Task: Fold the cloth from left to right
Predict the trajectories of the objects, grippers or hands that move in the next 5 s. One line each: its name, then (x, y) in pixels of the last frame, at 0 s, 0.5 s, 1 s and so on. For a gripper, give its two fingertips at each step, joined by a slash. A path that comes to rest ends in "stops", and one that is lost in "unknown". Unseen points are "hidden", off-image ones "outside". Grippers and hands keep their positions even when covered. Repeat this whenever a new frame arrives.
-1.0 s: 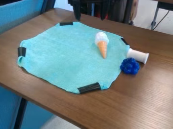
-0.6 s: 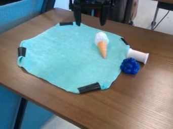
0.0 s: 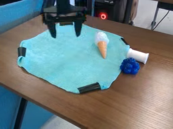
turquoise cloth with black tape: (74, 56) (74, 56) (74, 56) (74, 56) (74, 56) (77, 56) (83, 55) (88, 55) (91, 54) (94, 52) (96, 51)
black robot gripper: (54, 38)/(78, 36) (26, 39)/(49, 37) (9, 50)/(30, 47) (8, 58)/(25, 55) (15, 59)/(26, 57) (31, 53)/(40, 52) (53, 43)/(61, 41) (76, 32)/(82, 30) (91, 34)/(97, 32) (104, 39)/(110, 37) (111, 42)/(117, 40)

